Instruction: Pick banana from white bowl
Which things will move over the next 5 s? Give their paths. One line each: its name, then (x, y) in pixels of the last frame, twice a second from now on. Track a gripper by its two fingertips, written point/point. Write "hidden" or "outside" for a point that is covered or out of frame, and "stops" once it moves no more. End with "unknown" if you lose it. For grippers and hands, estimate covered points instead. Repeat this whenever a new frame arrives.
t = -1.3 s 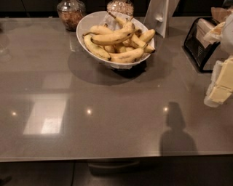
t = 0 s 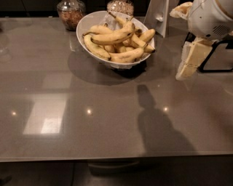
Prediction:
robot gripper: (179, 78)/(171, 14) (167, 63)/(149, 4) (163, 56)/(142, 0) (161, 52)/(140, 1) (151, 45)/(130, 4) (141, 38)/(121, 6) (136, 36)/(117, 11) (133, 38)/(115, 17) (131, 39)/(116, 23) (130, 40)/(118, 28) (131, 39)/(120, 26)

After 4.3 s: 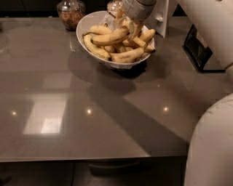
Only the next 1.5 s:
robot gripper: (130, 40)/(117, 28) (131, 39)/(119, 27) (132, 38)/(122, 25) (133, 38)/(123, 24)

